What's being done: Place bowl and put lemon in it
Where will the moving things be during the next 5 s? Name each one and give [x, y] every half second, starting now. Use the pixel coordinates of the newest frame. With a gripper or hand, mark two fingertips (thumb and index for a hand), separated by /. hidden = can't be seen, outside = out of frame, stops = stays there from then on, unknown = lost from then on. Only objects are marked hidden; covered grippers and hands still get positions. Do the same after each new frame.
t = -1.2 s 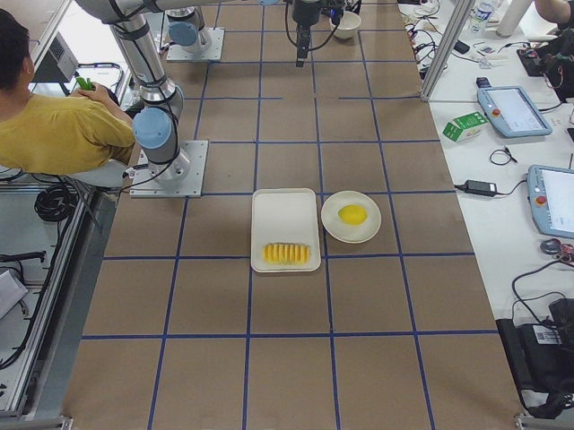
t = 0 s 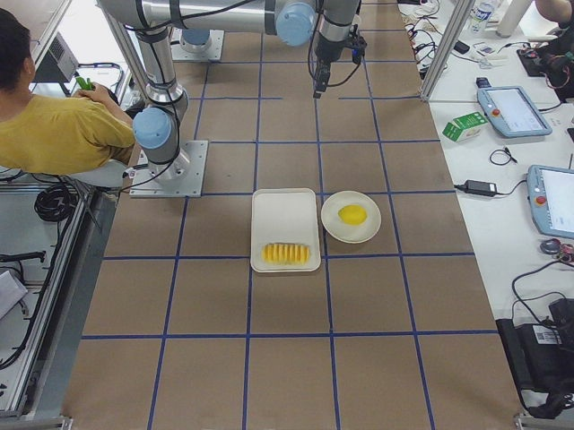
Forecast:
white bowl: [345, 25] [345, 25] [345, 25] [345, 25] [345, 25] [346, 27] [342, 46] hidden hidden hidden [319, 86]
yellow lemon: [352, 214] [352, 214] [352, 214] [352, 214] [352, 215] [350, 214] [347, 207] [343, 177] [340, 145] [335, 113] [331, 81]
green-handled reacher tool: [85, 85] [85, 85] [84, 85] [84, 85] [84, 85] [84, 85] [83, 83] [82, 77] [81, 72] stops
left gripper: [317, 99]/[318, 93] [335, 153]/[337, 146] [352, 203]/[354, 195] [352, 212]/[355, 201] [352, 221]/[355, 208] [351, 226]/[354, 211] [349, 219]/[352, 204] [346, 188]/[349, 175] [343, 157]/[346, 144] [339, 124]/[341, 112] [335, 91]/[336, 80]
right gripper: outside outside [342, 21]/[343, 15] [343, 19]/[343, 14] [344, 17]/[344, 13] [346, 19]/[346, 15] [340, 39]/[340, 34] [329, 55]/[329, 51] [317, 71]/[317, 66] outside outside
hand on the right: [91, 83]/[76, 90] [90, 83]/[76, 91] [90, 83]/[75, 91] [90, 84]/[75, 91] [90, 84]/[75, 91] [90, 84]/[75, 91] [93, 81]/[77, 88] [96, 81]/[91, 84] [98, 81]/[105, 80] [94, 78]/[99, 74] [91, 74]/[93, 67]

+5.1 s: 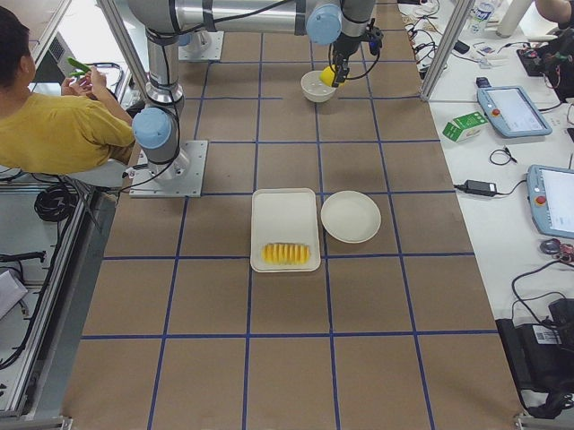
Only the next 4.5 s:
yellow lemon: [330, 76] [323, 59] [324, 66] [322, 73] [319, 79] [317, 83] stops
green-handled reacher tool: [79, 69] [81, 71] [81, 72] [83, 74] [86, 76] [87, 70] [85, 50] hidden hidden hidden
left gripper: [335, 86]/[335, 76] [327, 68]/[327, 59] [328, 74]/[328, 65] [326, 81]/[326, 72] [323, 87]/[323, 78] [321, 91]/[321, 82] [319, 94]/[319, 82] [318, 92]/[319, 82] [317, 89]/[318, 82] [316, 87]/[318, 82]
hand on the left: [74, 79]/[84, 80] [71, 76]/[81, 84] [71, 77]/[79, 86] [73, 80]/[81, 86] [75, 84]/[84, 86] [78, 80]/[87, 79] [84, 62]/[90, 59] outside outside outside
hand on the right: [91, 73]/[92, 66] [87, 75]/[88, 66] [88, 76]/[92, 66] [87, 77]/[88, 67] [87, 78]/[83, 68] [85, 80]/[78, 74] [83, 84]/[75, 88] outside outside outside

